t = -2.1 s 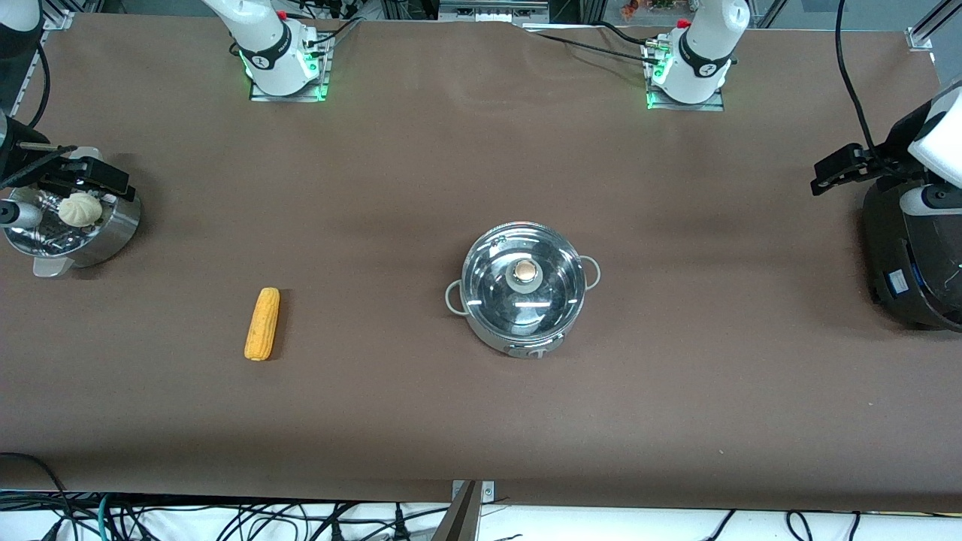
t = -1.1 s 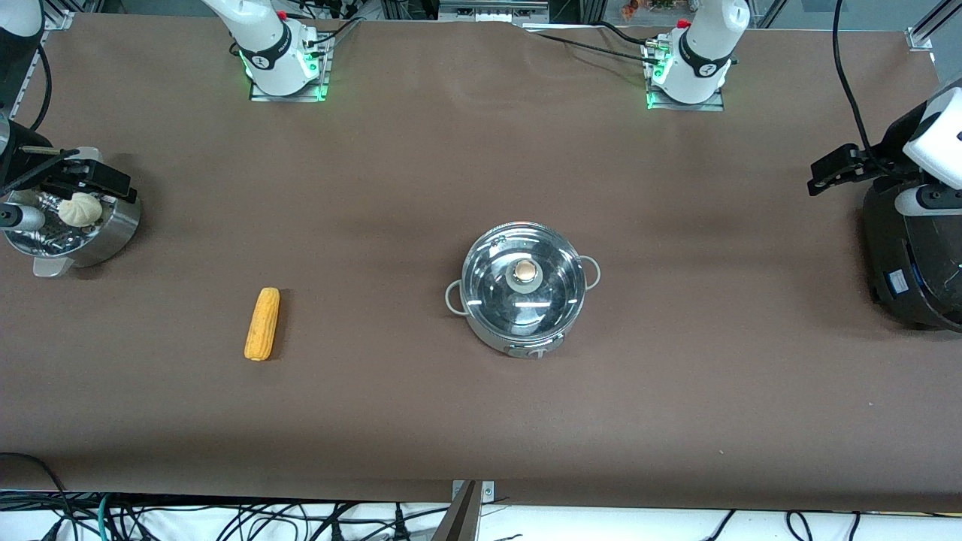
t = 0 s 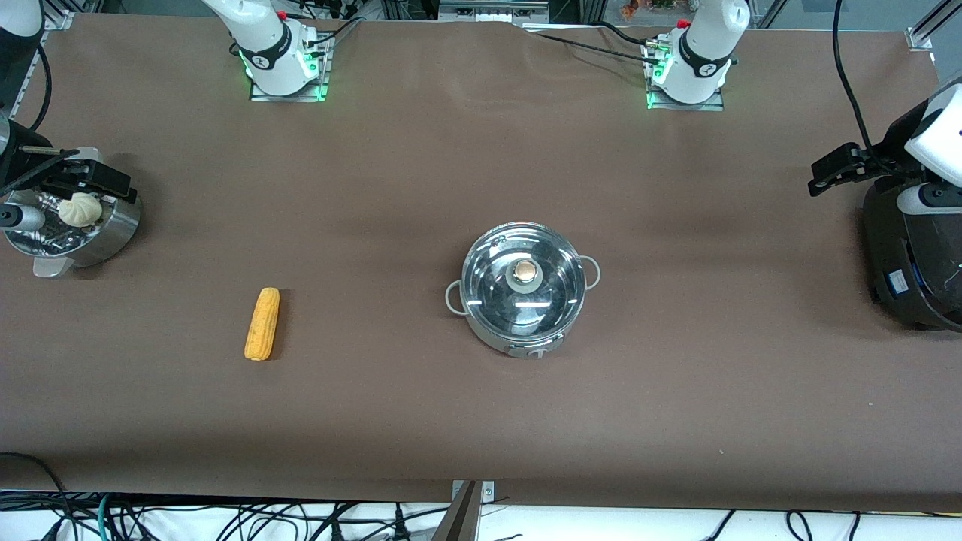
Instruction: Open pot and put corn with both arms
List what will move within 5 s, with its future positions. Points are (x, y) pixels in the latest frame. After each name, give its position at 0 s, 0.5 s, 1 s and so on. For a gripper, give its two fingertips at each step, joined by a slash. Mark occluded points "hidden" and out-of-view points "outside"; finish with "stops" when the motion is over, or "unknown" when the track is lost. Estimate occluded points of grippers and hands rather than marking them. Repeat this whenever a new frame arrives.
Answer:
robot's left gripper: (813, 189)/(874, 188) (813, 189)/(874, 188) (813, 189)/(874, 188) (814, 194)/(876, 193) (806, 200)/(867, 200) (762, 207)/(819, 206) (652, 198)/(708, 194) (569, 222)/(621, 214) (515, 248)/(563, 240) (501, 268)/(547, 261) (502, 272)/(544, 266)
robot's right gripper: (73, 194)/(131, 197) (73, 194)/(131, 197) (73, 194)/(131, 197) (65, 195)/(123, 199) (97, 240)/(152, 242) (150, 289)/(200, 289) (197, 319)/(241, 318) (224, 330)/(265, 329) (235, 335)/(275, 334) (244, 337)/(282, 335) (248, 332)/(286, 330)

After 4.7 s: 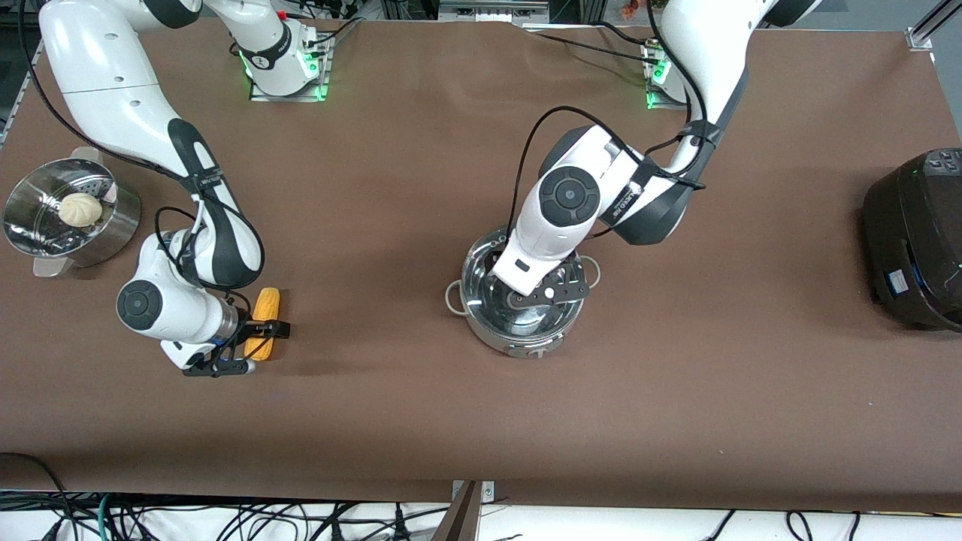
yellow corn cob: (262, 323) (256, 322) (250, 321) (238, 314) (213, 295) (268, 277) (388, 271) (470, 274) (508, 273) (521, 273) (530, 285)
glass pot lid with knob: (523, 280) (523, 280) (523, 280) (547, 282) (617, 288) (728, 290) (758, 292) (746, 298) (739, 303) stops
robot's left gripper: (500, 271)/(545, 265) (504, 273)/(542, 268) (510, 274)/(535, 271) (512, 276)/(536, 273) (582, 278)/(609, 275) (737, 287)/(765, 290) (766, 291)/(790, 295) (740, 288)/(762, 292) (736, 296)/(757, 299) (733, 295)/(768, 299) (768, 294)/(814, 300)
robot's right gripper: (245, 335)/(284, 333) (250, 332)/(285, 331) (254, 335)/(273, 334) (229, 326)/(246, 325) (202, 306)/(221, 305) (255, 294)/(274, 292) (386, 286)/(406, 285) (469, 289)/(488, 289) (504, 283)/(522, 281) (519, 283)/(536, 281) (503, 288)/(541, 286)

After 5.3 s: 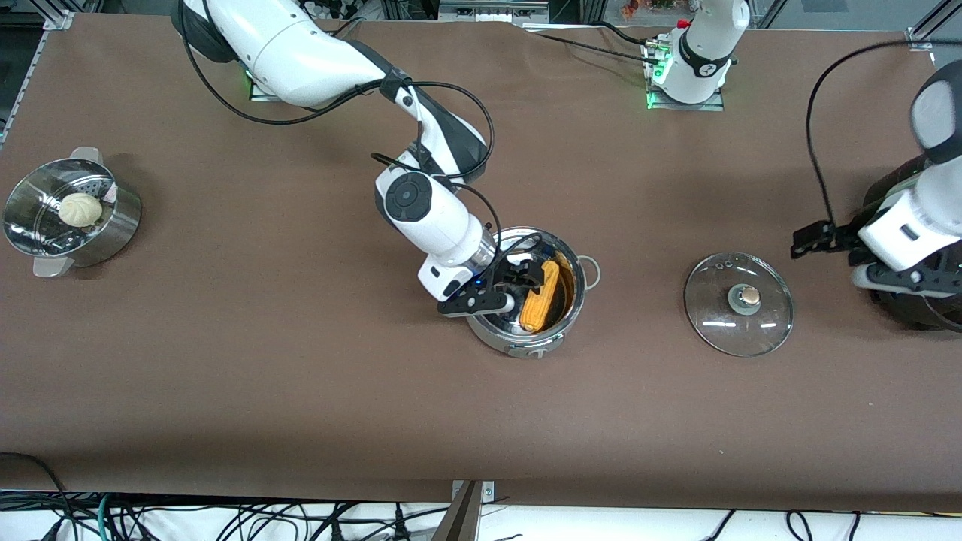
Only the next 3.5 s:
robot's left gripper: (795, 252)/(849, 259) (824, 233)/(883, 238) (826, 236)/(885, 238) (821, 229)/(881, 231) (809, 228)/(871, 231) (812, 227)/(876, 228) stops
robot's right gripper: (493, 295)/(535, 291) (363, 304)/(412, 304) (200, 292)/(249, 300) (90, 255)/(142, 262) (62, 208)/(121, 216) (88, 161)/(152, 163) (72, 166)/(135, 166) (72, 190)/(133, 192)

